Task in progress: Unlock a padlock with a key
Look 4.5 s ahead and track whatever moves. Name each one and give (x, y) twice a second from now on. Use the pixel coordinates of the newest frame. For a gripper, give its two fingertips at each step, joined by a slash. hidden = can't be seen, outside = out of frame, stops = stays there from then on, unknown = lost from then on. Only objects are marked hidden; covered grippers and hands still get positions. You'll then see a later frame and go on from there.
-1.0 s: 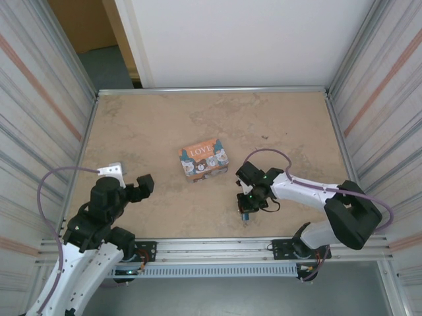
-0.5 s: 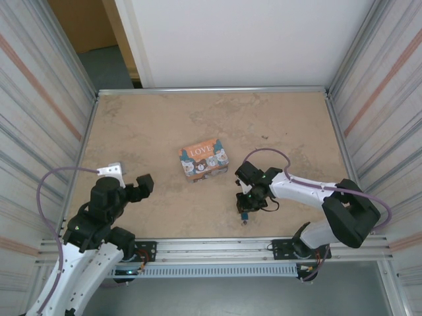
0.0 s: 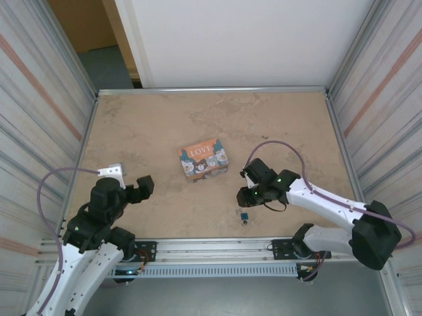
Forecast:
robot's left gripper: (124, 181)/(148, 177) (120, 178)/(144, 172) (114, 170)/(140, 164) (112, 161)/(138, 155) (114, 160)/(139, 155) (118, 156)/(142, 153) (119, 152)/(143, 149) (123, 147)/(147, 147) (128, 149)/(150, 150) (128, 146)/(150, 146)
robot's right gripper: (240, 201)/(246, 200) (252, 176)/(261, 175) (279, 162)/(300, 165) (289, 161)/(310, 167) (287, 157)/(309, 161) (283, 151)/(304, 153) (281, 143)/(301, 144) stops

